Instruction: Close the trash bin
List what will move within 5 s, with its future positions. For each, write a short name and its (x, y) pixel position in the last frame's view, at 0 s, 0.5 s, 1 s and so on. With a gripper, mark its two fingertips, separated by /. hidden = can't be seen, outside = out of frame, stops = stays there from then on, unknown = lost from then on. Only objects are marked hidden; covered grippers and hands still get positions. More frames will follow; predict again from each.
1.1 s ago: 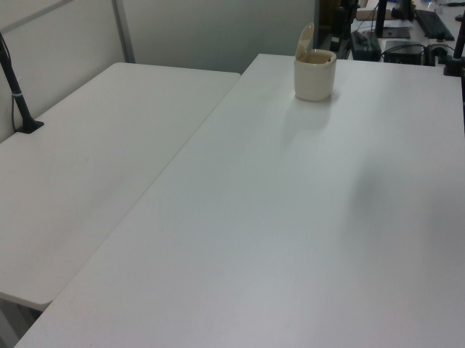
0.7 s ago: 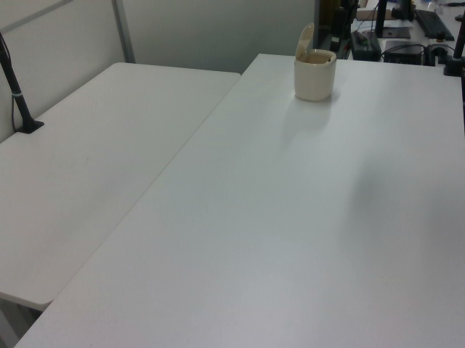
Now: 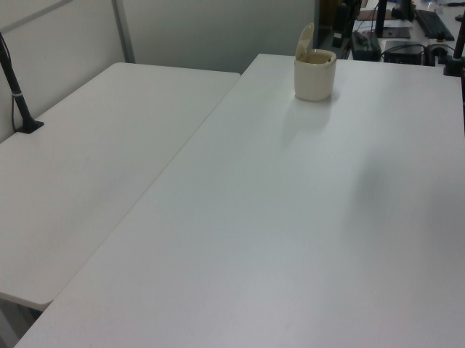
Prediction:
gripper: (346, 37)/(336, 48) (337, 22)/(324, 32) (305, 11)/(285, 8) (298, 7)/(293, 4) (303, 17)/(303, 17) (307, 28)/(307, 28) (312, 38)/(312, 38) (318, 50)/(318, 50) (320, 56)/(319, 56) (320, 58)/(320, 58) (319, 43)/(319, 43)

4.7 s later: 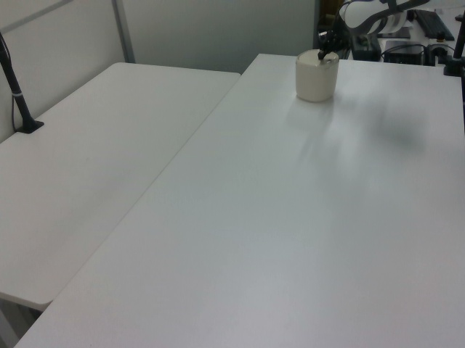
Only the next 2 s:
gripper: (320, 58)/(320, 58) (319, 28)/(318, 28) (339, 26)/(319, 23) (351, 39)/(331, 46) (346, 40)/(335, 53)

